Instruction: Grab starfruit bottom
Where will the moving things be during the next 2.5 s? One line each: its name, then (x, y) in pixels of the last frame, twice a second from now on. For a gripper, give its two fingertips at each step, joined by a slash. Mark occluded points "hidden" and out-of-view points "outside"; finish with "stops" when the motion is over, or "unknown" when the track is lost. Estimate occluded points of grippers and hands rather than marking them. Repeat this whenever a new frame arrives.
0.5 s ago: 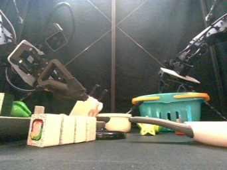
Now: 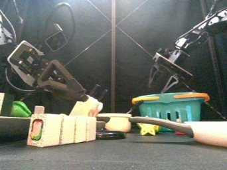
right gripper: (149, 87)/(162, 93) (143, 97)/(159, 102) (137, 107)/(156, 112) (136, 119)/(156, 122) (135, 125)/(156, 128) (135, 130)/(156, 133)

